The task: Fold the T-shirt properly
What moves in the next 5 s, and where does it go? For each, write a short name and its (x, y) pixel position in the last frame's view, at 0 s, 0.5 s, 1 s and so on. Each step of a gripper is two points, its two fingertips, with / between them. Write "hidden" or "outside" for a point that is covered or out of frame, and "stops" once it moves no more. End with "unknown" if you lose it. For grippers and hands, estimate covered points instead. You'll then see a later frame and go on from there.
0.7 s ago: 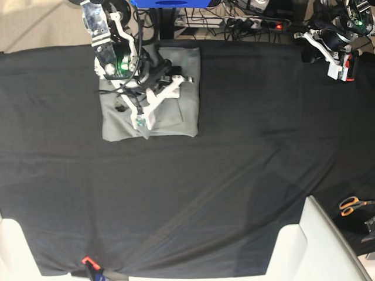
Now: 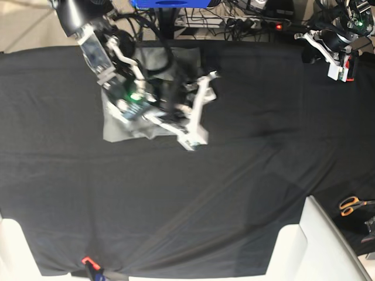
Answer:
grey T-shirt: (152, 94) (153, 94) (154, 94) (154, 94) (154, 94) (153, 94) (154, 93) (156, 92) (177, 96) (176, 101) (174, 102)
robot's left gripper: (305, 62)/(304, 62) (304, 61)/(304, 61) (276, 64)/(275, 64) (258, 62)/(258, 62) (257, 70)/(253, 69) (213, 90)/(187, 76) (183, 95)/(158, 87) (178, 83)/(175, 82) (200, 103)/(199, 100) (188, 128)/(189, 123) (177, 126)/(178, 122)
robot's right gripper: (214, 99)/(194, 109) (185, 114)/(164, 125) (127, 101)/(126, 101) (113, 82)/(113, 82) (108, 88)/(107, 88) (99, 80)/(99, 80) (95, 80)/(95, 80) (63, 92)/(63, 91) (63, 91)/(63, 91) (64, 92)/(64, 92) (65, 97)/(65, 97)

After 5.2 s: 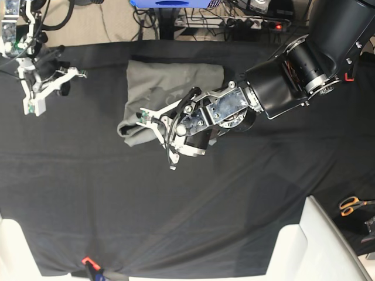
grey T-shirt: (174, 102) (175, 109) (173, 119) (173, 119) (173, 119) (173, 119) (173, 115) (173, 112) stops
robot's left gripper: (177, 125)/(179, 121) (183, 160)/(191, 131) (170, 177)/(177, 146) (201, 114)/(201, 113) (190, 81)/(190, 81) (191, 93)/(191, 92) (207, 67)/(207, 67) (208, 106)/(208, 105) (198, 120)/(197, 120) (222, 135)/(222, 135) (257, 9)/(257, 9)
robot's right gripper: (65, 97)/(65, 97) (65, 97)/(65, 97) (66, 93)/(65, 93) (106, 85)/(105, 85) (152, 99)/(151, 99) (158, 102)/(158, 102) (158, 78)/(157, 78) (158, 109)/(158, 109) (152, 115)/(152, 115) (146, 101)/(146, 101) (85, 35)/(84, 35)

